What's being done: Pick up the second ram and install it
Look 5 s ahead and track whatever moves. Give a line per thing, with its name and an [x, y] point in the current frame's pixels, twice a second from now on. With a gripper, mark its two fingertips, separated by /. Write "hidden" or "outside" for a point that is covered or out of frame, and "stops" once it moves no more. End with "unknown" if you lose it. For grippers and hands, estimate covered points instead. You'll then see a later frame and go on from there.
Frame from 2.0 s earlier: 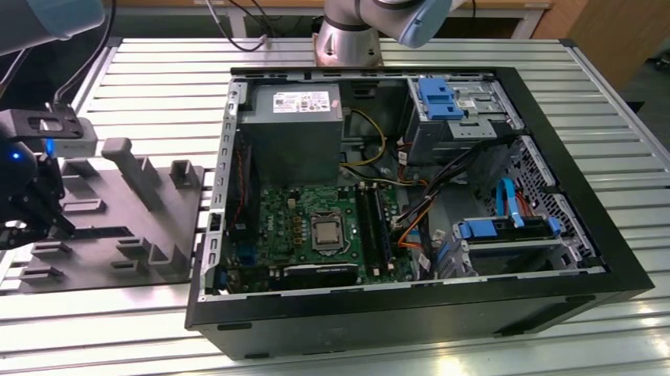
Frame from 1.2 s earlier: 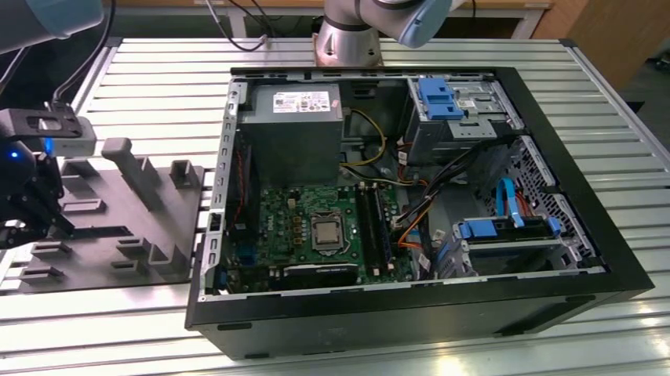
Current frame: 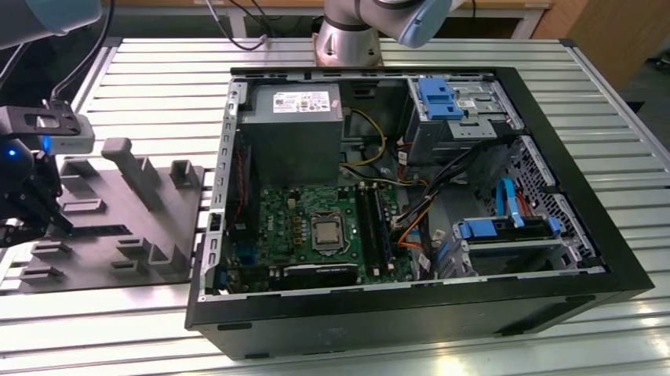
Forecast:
RAM stick: [71, 233] [71, 232] [70, 230] [69, 230] [68, 229] [67, 228] [66, 227] [64, 226] [63, 225] stops
gripper: [60, 230]/[60, 232] [59, 230]/[59, 231] [58, 229]/[58, 230] [57, 227]/[56, 229] [56, 226]/[55, 228] [55, 225]/[54, 227] [54, 224]/[53, 226] [52, 223]/[52, 225] [51, 222]/[50, 223] stops

